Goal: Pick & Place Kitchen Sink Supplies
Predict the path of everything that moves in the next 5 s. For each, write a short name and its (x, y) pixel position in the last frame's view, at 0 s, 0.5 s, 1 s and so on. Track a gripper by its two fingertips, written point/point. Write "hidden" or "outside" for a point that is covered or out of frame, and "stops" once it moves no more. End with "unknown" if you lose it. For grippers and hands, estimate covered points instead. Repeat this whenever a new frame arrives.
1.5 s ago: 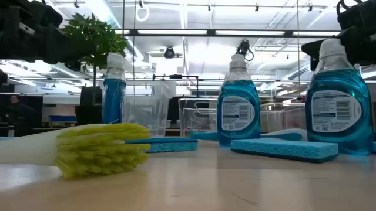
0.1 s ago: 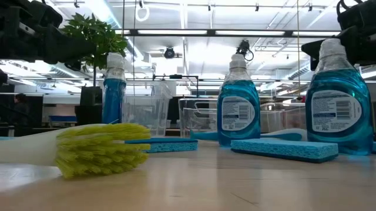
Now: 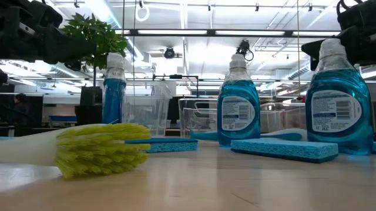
robot's right gripper: (304, 49)/(302, 50) (304, 49)/(302, 50) (304, 49)/(302, 50) (304, 49)/(302, 50) (304, 49)/(302, 50) (304, 48)/(301, 49) (306, 39)/(304, 40) (313, 4)/(310, 7) outside outside outside

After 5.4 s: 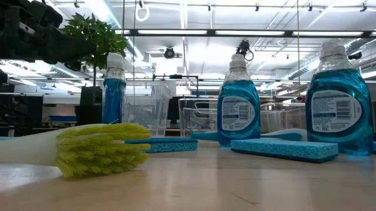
robot's right gripper: outside outside outside outside outside outside (317, 9)/(313, 10) (347, 7)/(325, 10) (375, 15)/(327, 22) (358, 23)/(313, 32) (359, 34)/(316, 46)

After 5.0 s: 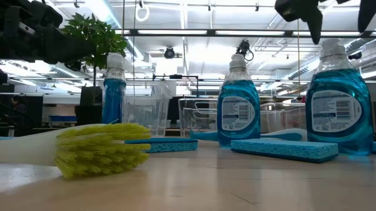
blue dish soap bottle: (338, 101) (338, 101) (338, 101) (338, 101) (338, 101) (336, 78) (324, 52) (300, 43) (282, 56) (273, 66) (268, 75)
robot's right gripper: (359, 34)/(316, 46) (347, 47)/(307, 55) (354, 50)/(314, 59) (345, 52)/(324, 57) (345, 52)/(325, 57) (347, 29)/(327, 36) (328, 4)/(312, 12) (298, 4)/(288, 10) (279, 29)/(276, 33) (277, 41)/(275, 43) (268, 54)/(269, 56)

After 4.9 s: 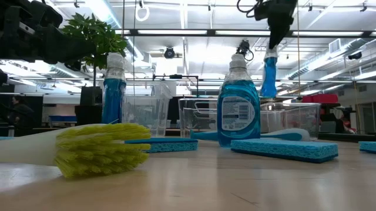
blue dish soap bottle: (269, 73) (265, 84) (263, 94) (265, 100) (267, 106) (267, 111) (267, 114) stops
robot's right gripper: (270, 50)/(271, 52) (263, 66)/(267, 67) (261, 76)/(267, 76) (263, 82)/(269, 82) (264, 88)/(270, 88) (264, 94)/(270, 93) (264, 97)/(270, 97) (262, 97)/(271, 97) (260, 96)/(272, 96) (259, 82)/(271, 83) (258, 72)/(265, 73)

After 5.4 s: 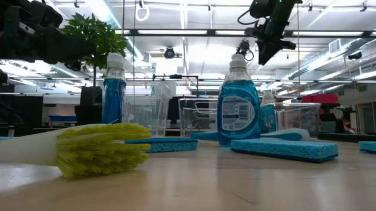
robot's right gripper: (259, 64)/(262, 65) (260, 51)/(260, 51) (243, 27)/(243, 27) (239, 8)/(239, 8) outside outside outside (246, 24)/(242, 32) (244, 35)/(238, 47) (240, 40)/(233, 53) (237, 48)/(231, 59)

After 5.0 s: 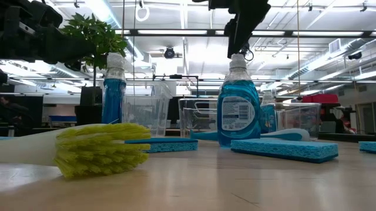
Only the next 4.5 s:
blue dish soap bottle: (239, 104) (239, 104) (239, 104) (239, 104) (239, 104) (238, 104) (238, 103) (242, 97) (234, 64) (251, 62)
robot's right gripper: (237, 48)/(231, 59) (245, 60)/(237, 70) (238, 58)/(231, 68) (235, 58)/(229, 68) (237, 65)/(231, 74) (240, 67)/(235, 75) (238, 68)/(235, 73) (242, 58)/(239, 64) (237, 31)/(237, 37) (251, 36)/(253, 40)

